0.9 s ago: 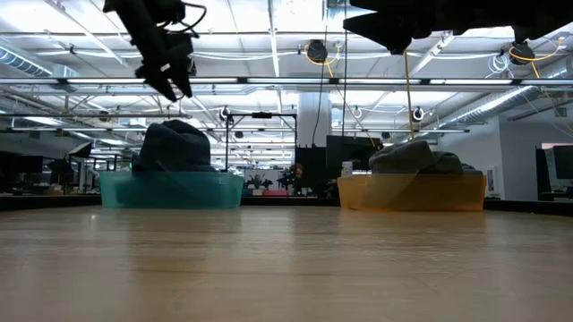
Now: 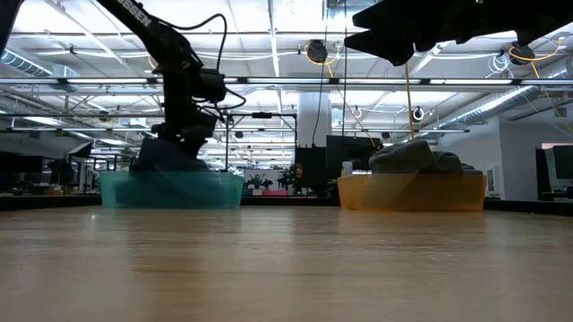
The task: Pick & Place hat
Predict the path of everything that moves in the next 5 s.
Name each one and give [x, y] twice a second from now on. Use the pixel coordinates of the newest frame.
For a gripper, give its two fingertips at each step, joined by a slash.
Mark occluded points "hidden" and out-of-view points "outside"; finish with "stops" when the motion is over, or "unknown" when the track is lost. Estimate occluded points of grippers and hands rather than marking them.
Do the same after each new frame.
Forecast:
robot's left gripper: [172, 168]/[187, 173] [183, 142]/[197, 144] [196, 57]/[198, 41] [157, 62]/[148, 42] [137, 62]/[119, 37] [145, 103]/[139, 84] [151, 111]/[147, 94] stops
robot's right gripper: [353, 19]/[346, 40] [351, 17]/[346, 38] [354, 20]/[347, 44] [429, 56]/[407, 78] [454, 40]/[429, 63] [456, 44]/[438, 65] [443, 67]/[438, 82] [447, 94]/[439, 102] [455, 79]/[440, 95] [454, 57]/[439, 78] [454, 55]/[439, 77]

